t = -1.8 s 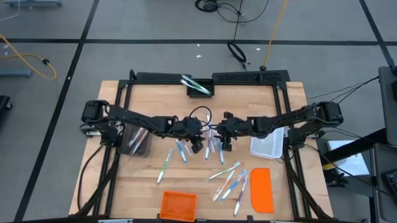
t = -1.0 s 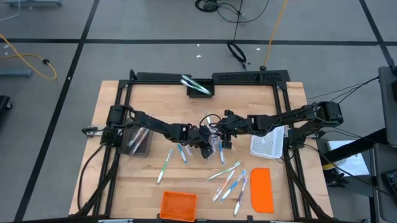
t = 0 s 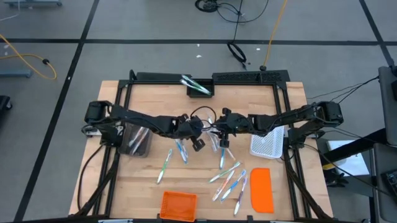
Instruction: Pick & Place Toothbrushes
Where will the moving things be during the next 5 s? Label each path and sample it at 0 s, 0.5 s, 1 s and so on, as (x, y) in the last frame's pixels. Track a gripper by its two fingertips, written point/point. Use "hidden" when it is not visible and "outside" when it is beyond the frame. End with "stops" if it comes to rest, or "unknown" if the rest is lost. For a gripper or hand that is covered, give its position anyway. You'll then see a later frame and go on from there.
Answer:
purple and white toothbrush: (208, 131) (208, 131) (208, 131) (212, 128) (226, 126) (247, 124) (260, 130) (272, 137) (274, 140) (273, 142) (271, 145)
robot's left gripper: (201, 132)/(202, 132) (203, 135)/(204, 135) (204, 136)/(204, 136) (203, 133)/(205, 138) (197, 122)/(200, 128) (198, 124)/(200, 131) stops
robot's right gripper: (210, 132)/(211, 125) (210, 133)/(211, 127) (211, 131)/(211, 130) (211, 131)/(211, 130) (227, 125)/(227, 125) (255, 126)/(255, 125) (268, 133)/(268, 133) (276, 138)/(276, 137) (286, 141)/(286, 141) (282, 145)/(284, 142) (280, 145)/(283, 140)

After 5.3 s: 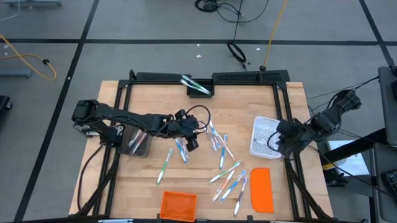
orange and white toothbrush: (223, 145) (223, 145) (223, 145) (223, 145) (223, 144) (223, 144) (224, 138) (222, 125) (218, 119) (216, 118) (210, 119)
robot's left gripper: (198, 126)/(200, 132) (198, 126)/(201, 132) (198, 127)/(200, 133) (198, 127)/(200, 133) (198, 127)/(200, 133) (198, 127)/(200, 133) (198, 127)/(201, 133) (205, 124)/(208, 130) (215, 115)/(218, 122) (219, 114)/(221, 123) (220, 119)/(220, 119)
robot's right gripper: (276, 143)/(279, 139) (248, 155)/(248, 149) (231, 152)/(233, 147) (229, 152)/(231, 147) (228, 153)/(230, 148) (230, 152)/(231, 150) (229, 148)/(230, 148) (227, 129)/(227, 129) (222, 124)/(222, 124) stops

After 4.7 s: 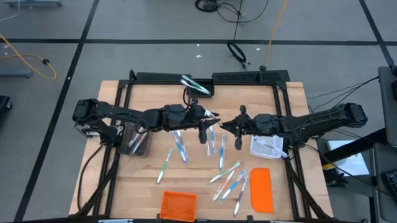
orange and white toothbrush: (215, 118) (207, 120) (180, 118) (149, 120) (141, 127) (141, 130) stops
robot's left gripper: (219, 116)/(220, 120) (219, 120)/(219, 120) (194, 118)/(194, 119) (160, 118)/(160, 118) (140, 125)/(140, 125) (136, 135)/(138, 135) (134, 134)/(138, 136) (133, 128)/(141, 131) (160, 145)/(165, 150) (161, 160)/(166, 164) (161, 163)/(166, 168)

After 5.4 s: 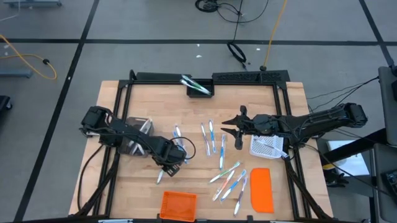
green and white toothbrush: (164, 166) (169, 157) (174, 147) (193, 134) (204, 128) (209, 127) (214, 126) (216, 126) (217, 116) (215, 100) (207, 93)
blue and white toothbrush: (181, 149) (182, 146) (187, 142) stops
purple and white toothbrush: (182, 142) (185, 140) (190, 136) stops
robot's left gripper: (160, 164)/(164, 168) (167, 156)/(167, 157) (173, 145)/(174, 146) (197, 133)/(197, 134) (207, 128)/(207, 128) (213, 128)/(213, 128) (219, 129)/(219, 129) (218, 128)/(218, 129) (205, 116)/(207, 122) (200, 117)/(202, 123) (201, 117)/(203, 123)
robot's right gripper: (221, 128)/(222, 123) (221, 128)/(222, 123) (221, 128)/(222, 123) (221, 128)/(222, 123) (220, 127)/(221, 122) (219, 128)/(220, 122) (218, 129)/(218, 123) (218, 127)/(218, 126) (218, 116)/(218, 115) (211, 95)/(212, 94) (204, 81)/(205, 81)

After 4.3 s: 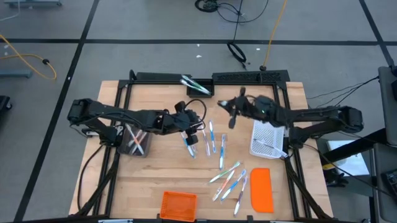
green and white toothbrush: (218, 103) (211, 96) (203, 88) (199, 86) (196, 87) stops
robot's right gripper: (217, 102)/(218, 101) (208, 83)/(208, 83) (203, 79)/(203, 79) (205, 81)/(205, 81) (203, 82)/(206, 78) (204, 81)/(207, 76) (203, 109)/(205, 103) (210, 129)/(211, 123) (212, 132)/(215, 127) (211, 132)/(213, 129) (212, 130)/(212, 130)

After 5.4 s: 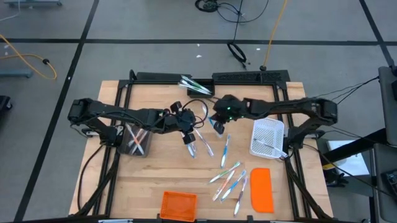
blue and white toothbrush: (212, 122) (214, 114) (214, 117) (214, 120) (212, 121) (202, 130) (186, 153) (176, 181) (175, 193) (179, 196) (182, 199)
robot's left gripper: (194, 117)/(197, 123) (202, 114)/(205, 120) (211, 112)/(213, 118) (215, 112)/(217, 119) (216, 119)/(216, 120) (207, 128)/(207, 128) (191, 156)/(191, 156) (179, 183)/(179, 183) (179, 195)/(179, 197) (178, 195)/(178, 198) (180, 192)/(179, 195)
robot's right gripper: (211, 117)/(211, 117) (214, 111)/(214, 111) (215, 116)/(215, 116) (215, 120)/(215, 120) (216, 120)/(216, 120) (217, 122)/(217, 119) (218, 119)/(218, 116) (218, 120)/(218, 117) stops

